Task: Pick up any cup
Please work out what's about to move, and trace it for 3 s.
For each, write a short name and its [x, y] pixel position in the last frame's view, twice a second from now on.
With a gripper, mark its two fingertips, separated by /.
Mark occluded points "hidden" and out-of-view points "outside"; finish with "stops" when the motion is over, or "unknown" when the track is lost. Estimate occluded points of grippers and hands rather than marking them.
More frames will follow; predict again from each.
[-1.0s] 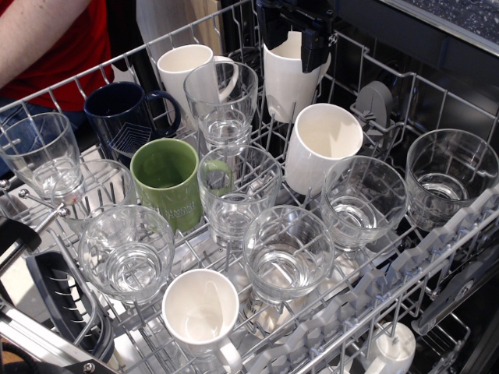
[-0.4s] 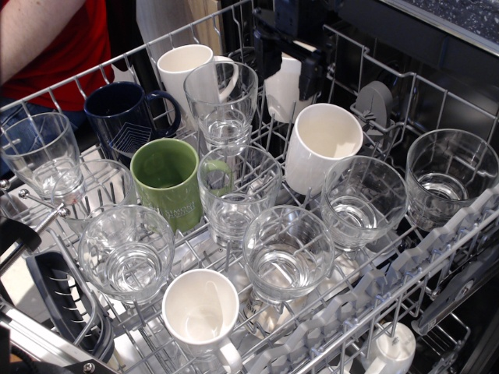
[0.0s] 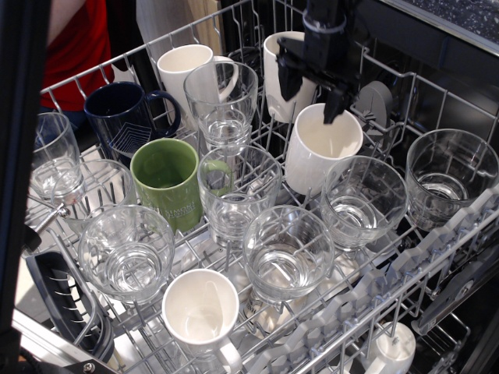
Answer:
white ceramic mug: [322, 148] [322, 148] [322, 148] [323, 148] [326, 146] [330, 133] [350, 87]
black robot gripper: [287, 100]/[327, 123] [286, 115]/[326, 137] [288, 122]/[320, 140] [292, 126]/[307, 133] [292, 126]/[306, 130] [294, 113]/[308, 113] [309, 65]/[326, 62]

